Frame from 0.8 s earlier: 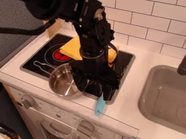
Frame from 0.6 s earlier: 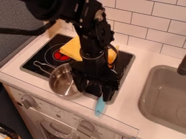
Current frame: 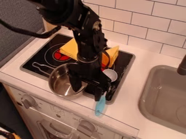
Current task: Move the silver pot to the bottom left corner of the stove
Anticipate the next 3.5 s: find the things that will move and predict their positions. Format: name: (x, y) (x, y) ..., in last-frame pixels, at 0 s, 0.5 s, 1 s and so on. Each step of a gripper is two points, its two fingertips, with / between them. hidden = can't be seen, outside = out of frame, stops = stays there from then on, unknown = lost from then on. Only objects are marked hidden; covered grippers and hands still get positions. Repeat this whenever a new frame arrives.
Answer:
silver pot: (67, 81) (66, 81) (62, 79) (49, 67) (36, 56) (34, 58) (34, 60) (34, 62)
black robot gripper: (76, 91)/(97, 100) (76, 92)/(94, 101) (74, 89)/(83, 94) (62, 74)/(68, 77) (48, 60)/(54, 64) (45, 59)/(53, 63) (43, 57)/(57, 62) (42, 55)/(60, 61)

